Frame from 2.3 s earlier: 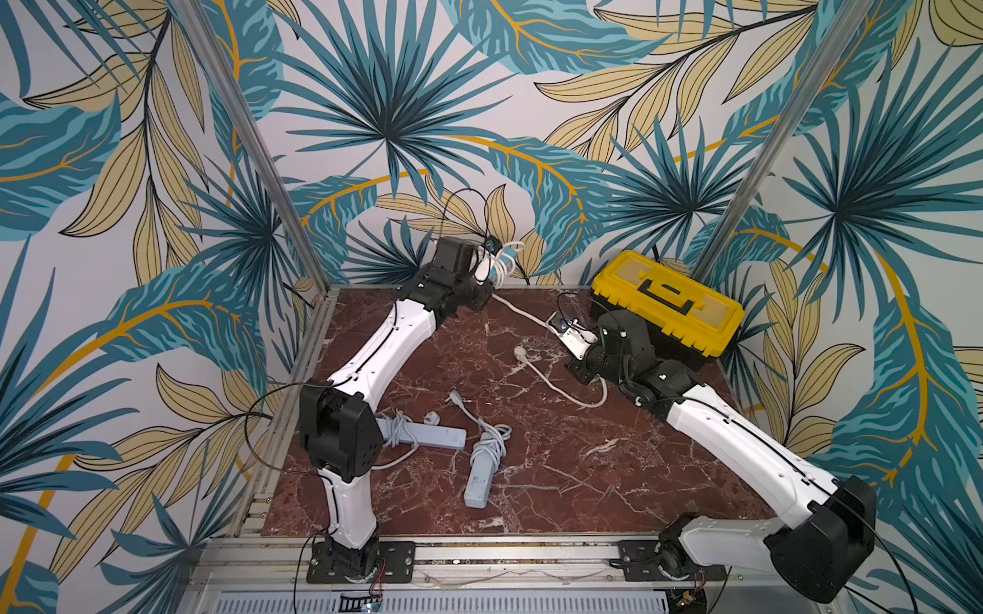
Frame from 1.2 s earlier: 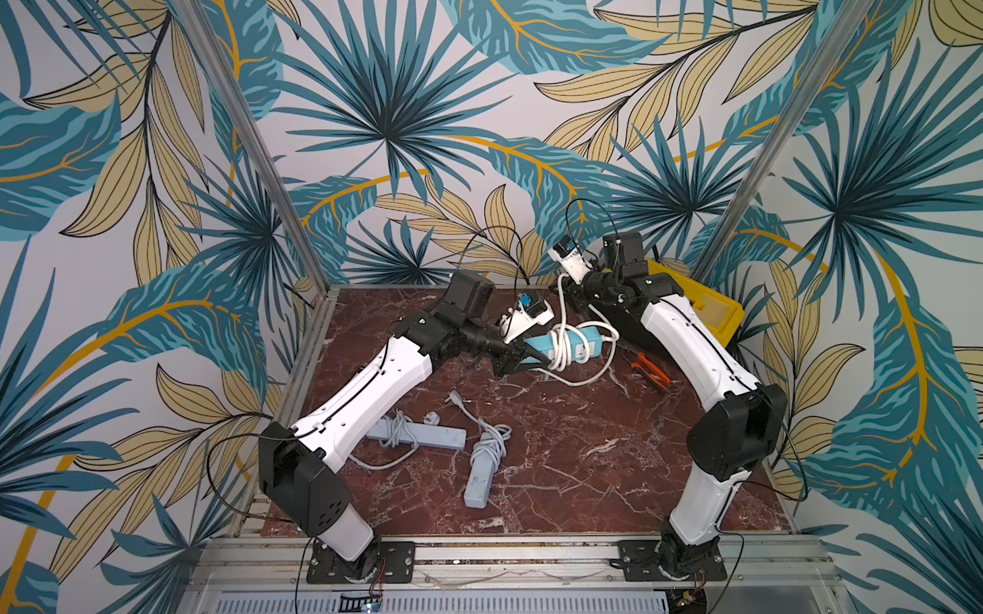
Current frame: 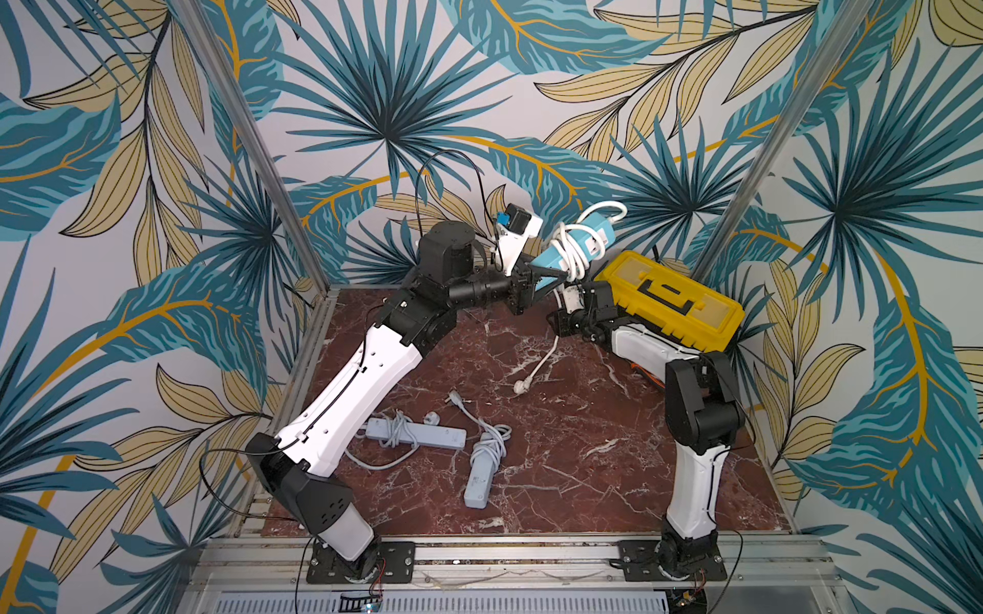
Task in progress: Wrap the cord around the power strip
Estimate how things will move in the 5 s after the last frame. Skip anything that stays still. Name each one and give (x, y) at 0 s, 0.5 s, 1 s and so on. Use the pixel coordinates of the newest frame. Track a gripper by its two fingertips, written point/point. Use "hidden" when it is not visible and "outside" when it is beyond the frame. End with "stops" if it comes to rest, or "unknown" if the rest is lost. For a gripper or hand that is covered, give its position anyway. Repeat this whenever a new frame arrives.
teal power strip: (570, 253) (529, 260) (487, 266) (522, 319) (570, 352) (575, 317) (542, 280) (532, 285) (541, 335) (553, 371) (564, 354)
white cord with plug: (573, 269) (553, 284) (534, 299) (553, 319) (588, 338) (593, 312) (565, 282) (550, 294) (549, 335) (570, 367) (583, 349)
robot's left gripper: (557, 269)/(565, 277) (490, 232)/(501, 235) (459, 271)/(470, 276) (511, 323)/(517, 331) (557, 354)/(559, 365) (563, 327)/(567, 337) (550, 292)/(558, 299) (507, 279)/(517, 286) (522, 343)/(527, 352) (539, 381)/(540, 390) (548, 361)/(549, 370)
robot's right gripper: (547, 317)/(560, 314) (553, 335)/(555, 335) (573, 330)/(574, 328) (576, 285)/(577, 283) (572, 280)/(573, 279) (567, 309)/(572, 307) (565, 319)/(566, 319) (551, 347)/(552, 346) (573, 325)/(574, 324) (570, 325)/(576, 312) (555, 339)/(561, 331)

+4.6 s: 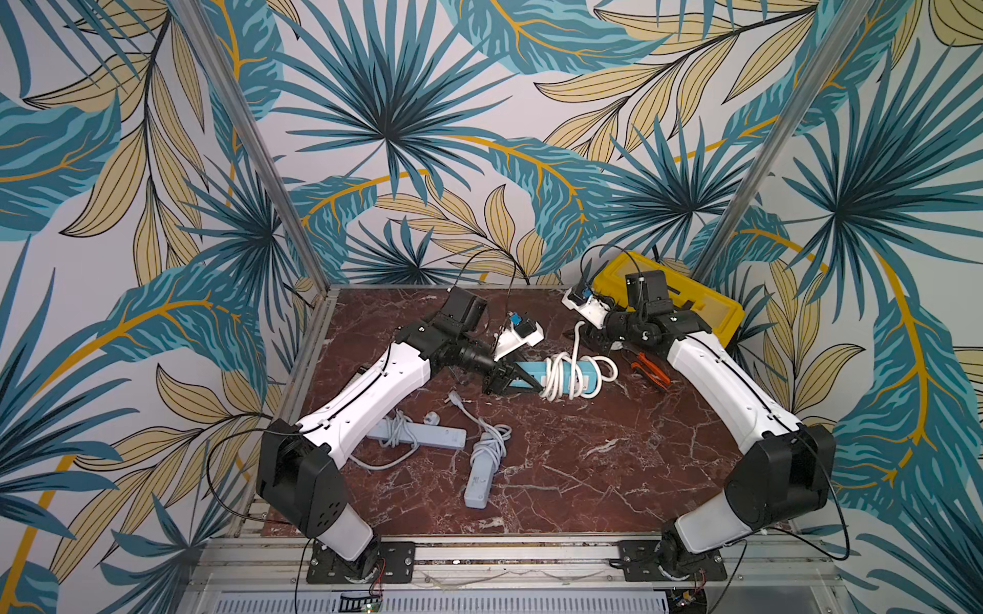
teal power strip: (556, 376) (564, 349) (544, 333) (551, 366) (553, 387) (554, 394) (561, 404) stops
white cord with plug: (576, 371) (582, 344) (561, 325) (561, 361) (562, 384) (567, 391) (574, 398) (578, 398) (574, 396) (569, 393) (566, 393)
robot's left gripper: (540, 380)/(541, 389) (549, 354)/(552, 363) (540, 345)/(550, 349) (548, 398)/(559, 399) (550, 406)/(561, 406) (545, 412)/(562, 414) (527, 409)/(553, 414) (513, 398)/(540, 406) (511, 398)/(539, 406) (510, 397)/(537, 405) (500, 382)/(528, 392)
robot's right gripper: (565, 334)/(571, 321) (555, 341)/(561, 335) (567, 363)/(571, 363) (579, 386)/(581, 388) (571, 378)/(588, 390) (552, 372)/(570, 379) (556, 376)/(577, 378) (557, 378)/(579, 380) (556, 377)/(582, 380) (558, 375)/(585, 378) (567, 363)/(595, 365)

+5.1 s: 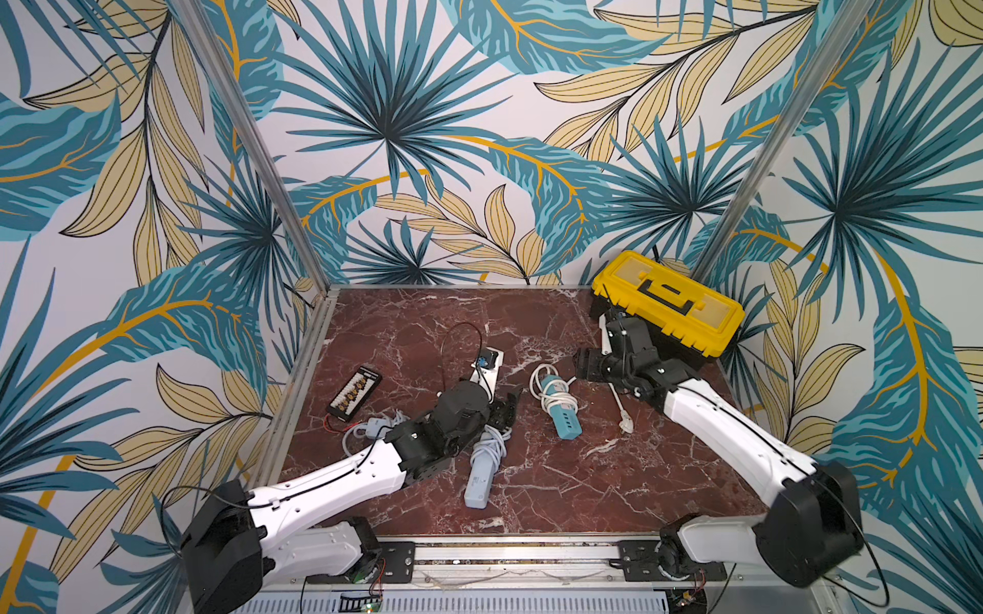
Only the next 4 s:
robot's left gripper: (492, 376)/(521, 387) (359, 371)/(392, 362) (346, 381)/(377, 372) (357, 372)/(395, 367) stops
robot's right gripper: (575, 359)/(605, 360) (622, 368)/(661, 364) (621, 374)/(659, 376) (624, 357)/(662, 361) stops

